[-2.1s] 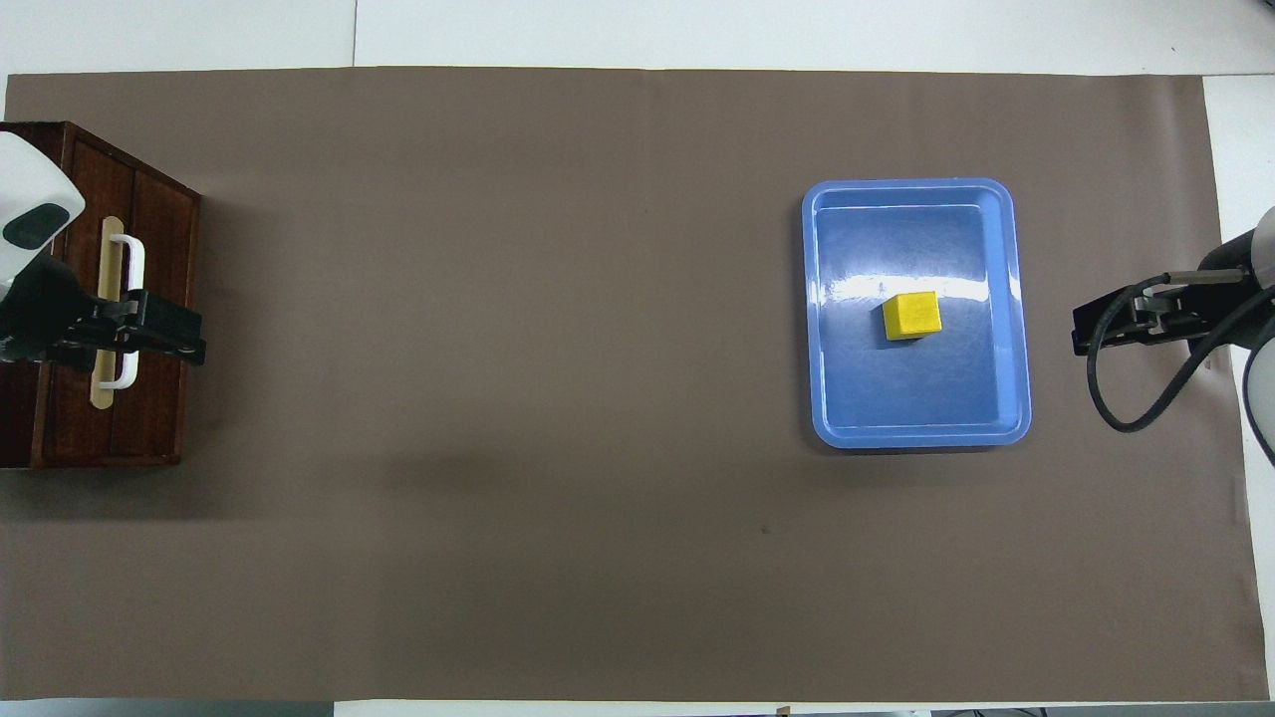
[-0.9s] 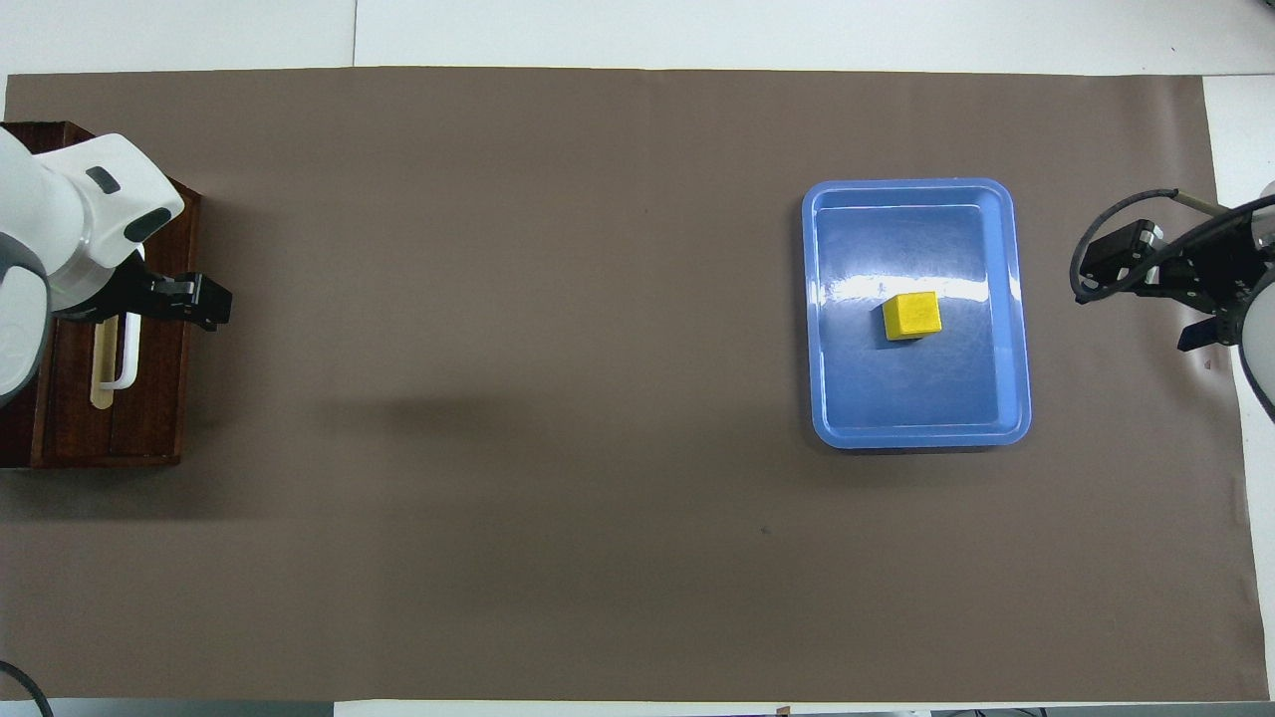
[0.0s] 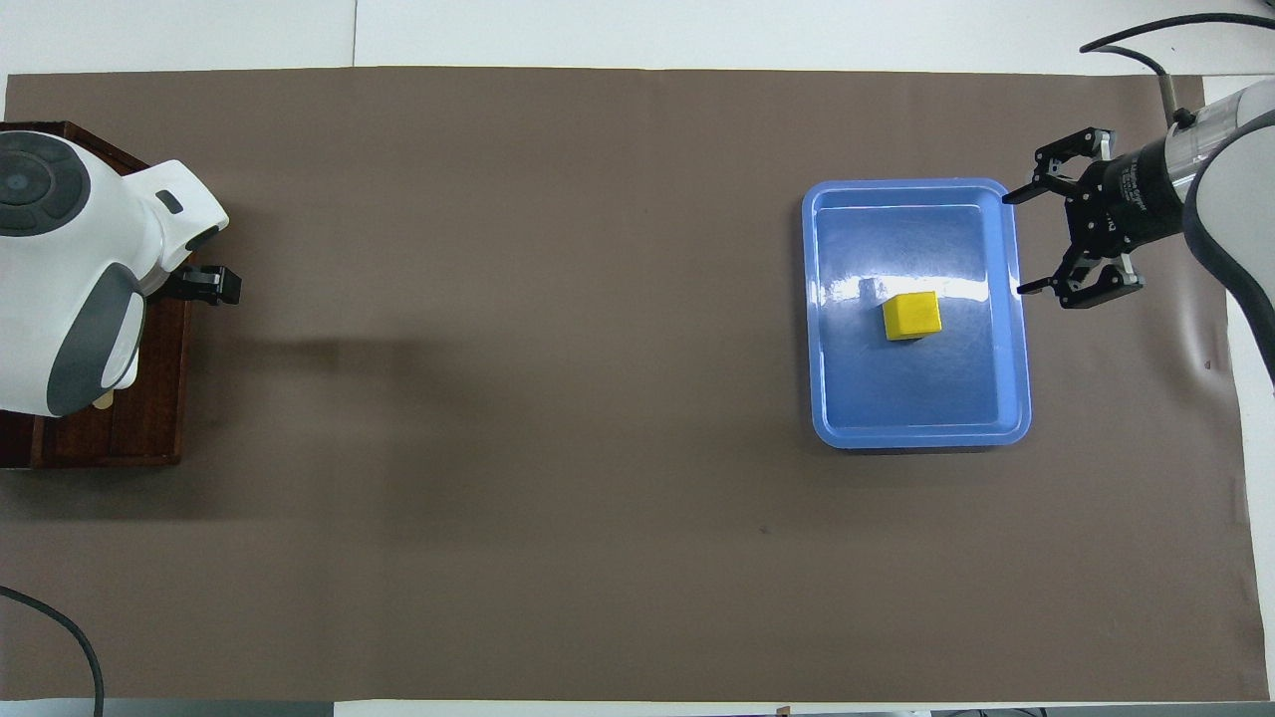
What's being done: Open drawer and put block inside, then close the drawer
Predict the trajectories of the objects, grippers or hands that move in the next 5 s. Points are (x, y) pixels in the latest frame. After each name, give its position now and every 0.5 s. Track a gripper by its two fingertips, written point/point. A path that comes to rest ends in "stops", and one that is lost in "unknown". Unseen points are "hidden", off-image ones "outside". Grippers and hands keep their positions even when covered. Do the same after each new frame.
yellow block: (912, 315) (912, 315) (912, 315) (912, 315) (912, 315) (912, 315) (912, 315) (910, 317) (909, 318) (846, 292) (728, 264)
wooden drawer with white handle: (84, 297) (84, 297) (92, 297) (123, 297) (146, 297) stops
robot's left gripper: (215, 293)/(121, 282) (215, 304)/(125, 295) (252, 291)/(165, 288) (319, 290)/(234, 287) (357, 298)/(273, 297) (399, 307)/(316, 307) (393, 291)/(306, 298) (379, 261)/(296, 298) (365, 239)/(301, 308) (335, 223)/(306, 312) (332, 219)/(332, 311)
robot's right gripper: (1024, 286)/(1010, 203) (991, 318)/(979, 244) (957, 331)/(949, 262) (940, 349)/(933, 282) (921, 345)/(916, 279) (915, 348)/(910, 282) (914, 357)/(908, 291) (919, 358)/(912, 295) (915, 346)/(909, 306) (907, 298)/(898, 256) (742, 287)/(734, 241)

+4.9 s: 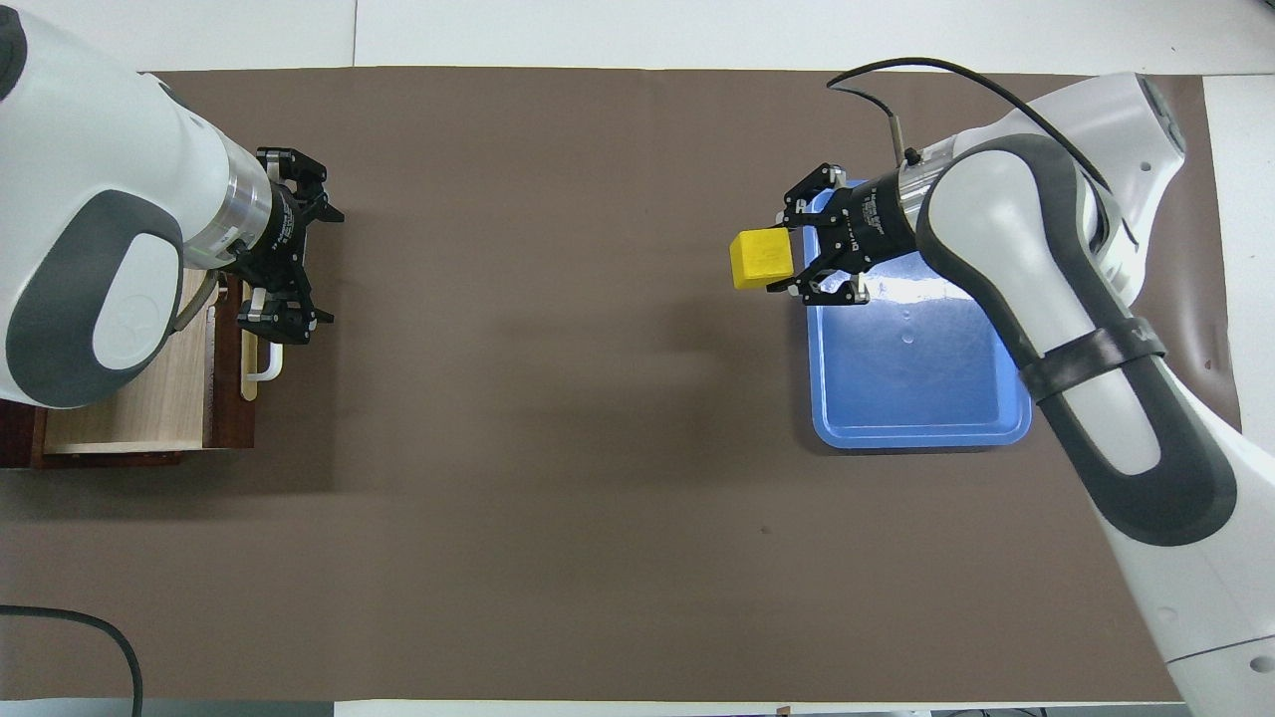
yellow block: (761, 257) (619, 289) (572, 297) (548, 301) (548, 301) (549, 301) (549, 302) (521, 297) (460, 283) (181, 261) (109, 263)
robot's left gripper: (333, 220)/(325, 312) (387, 237)/(404, 325) (429, 231)/(452, 316) (494, 245)/(513, 328) (512, 255)/(529, 338) (533, 269)/(546, 352) (533, 278)/(541, 329) (532, 278)/(539, 328) (449, 260)/(456, 309) (162, 232)/(165, 286) (91, 237)/(94, 290)
robot's right gripper: (772, 284)/(763, 239) (633, 316)/(627, 269) (587, 324)/(584, 277) (565, 330)/(563, 283) (564, 329)/(562, 281) (564, 329)/(563, 282) (563, 332)/(561, 285) (562, 331)/(560, 284) (600, 324)/(601, 244) (792, 301)/(775, 216) (1000, 337)/(939, 261)

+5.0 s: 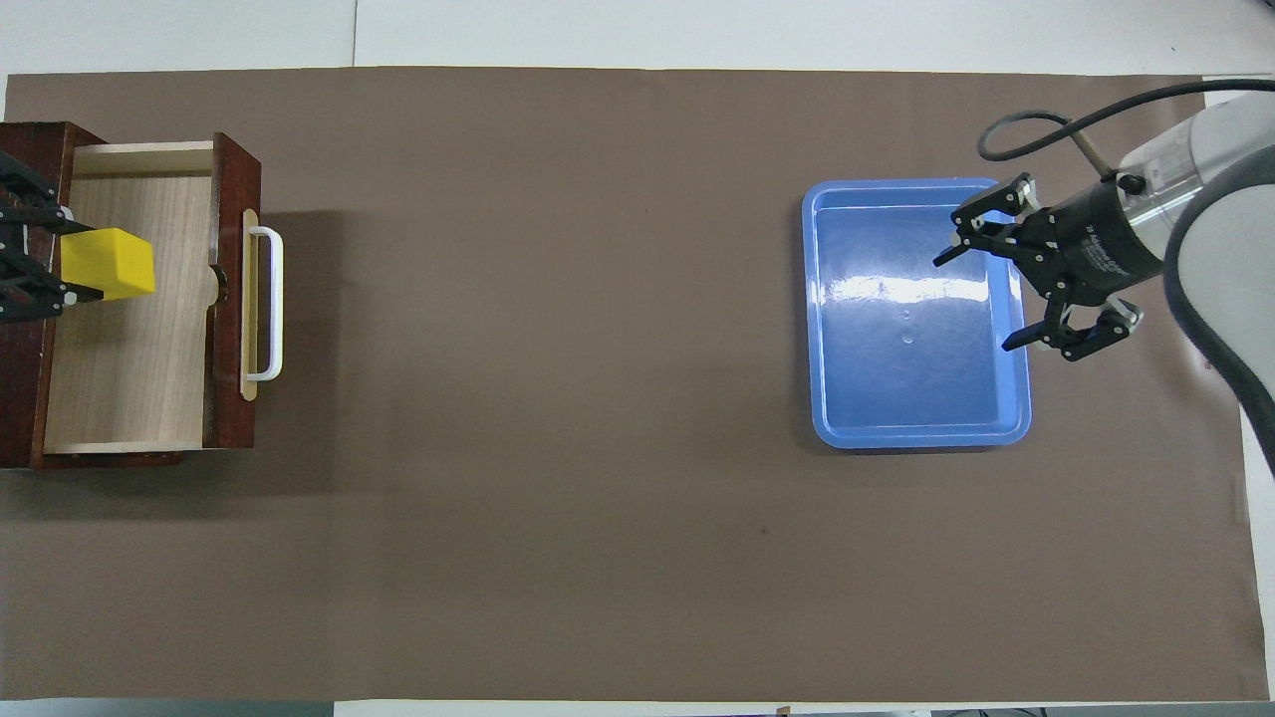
yellow block: (108, 263) (152, 279) (175, 301) (172, 304) (171, 305) (171, 305) (171, 305) (153, 306) (127, 309) hidden hidden
wooden drawer with white handle: (151, 297) (151, 297) (151, 297) (151, 297) (151, 297) (151, 297) (151, 297) (141, 297) (114, 297) (84, 297) (84, 297)
robot's left gripper: (91, 238)/(94, 290) (142, 254)/(144, 302) (167, 277)/(168, 324) (162, 281)/(163, 328) (142, 256)/(142, 335) (218, 215)/(223, 302) (272, 235)/(277, 315) (232, 239)/(240, 318) (171, 240)/(178, 320) (88, 248)/(91, 328) (89, 246)/(81, 329)
robot's right gripper: (1006, 338)/(944, 262) (1140, 329)/(1043, 298) (1175, 314)/(1071, 312) (1173, 295)/(1069, 299) (1170, 287)/(1067, 295) (1164, 286)/(1061, 297) (1155, 293)/(1053, 305) stops

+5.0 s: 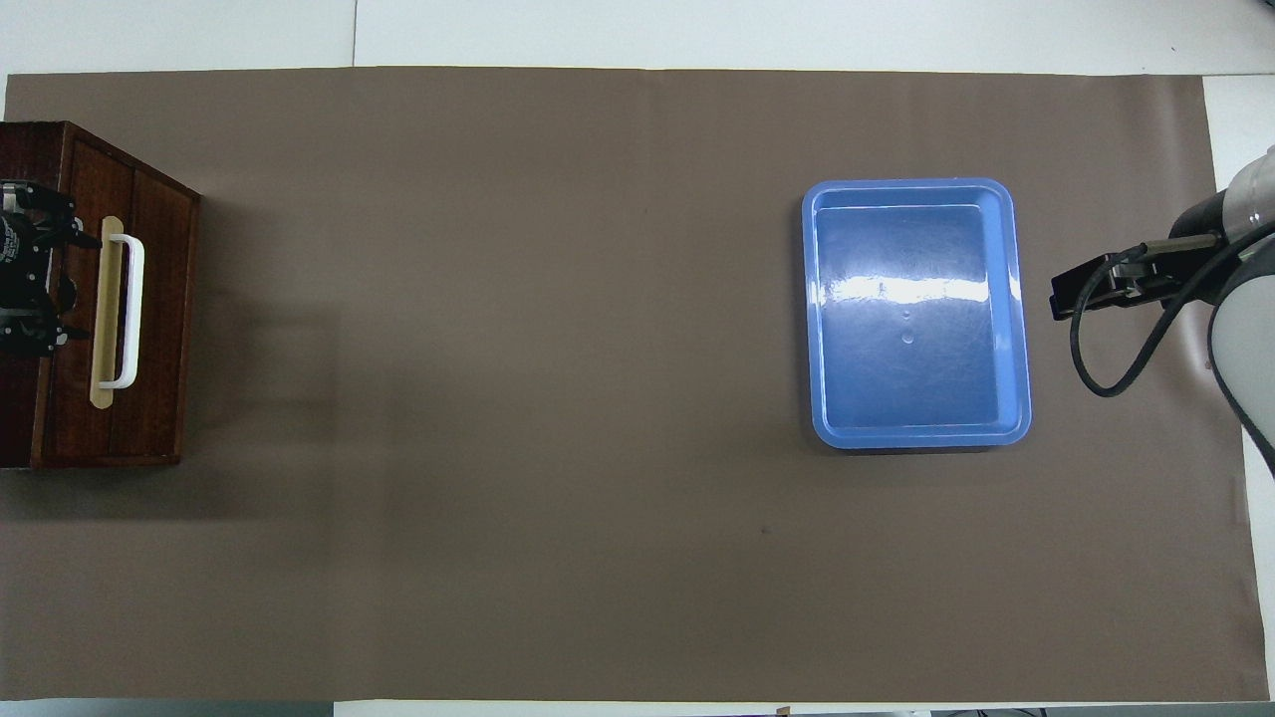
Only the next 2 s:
robot's left gripper: (90, 246)/(80, 329) (135, 271)/(67, 349) (194, 323)/(96, 358) (216, 348)/(120, 367) (193, 348)/(96, 359)

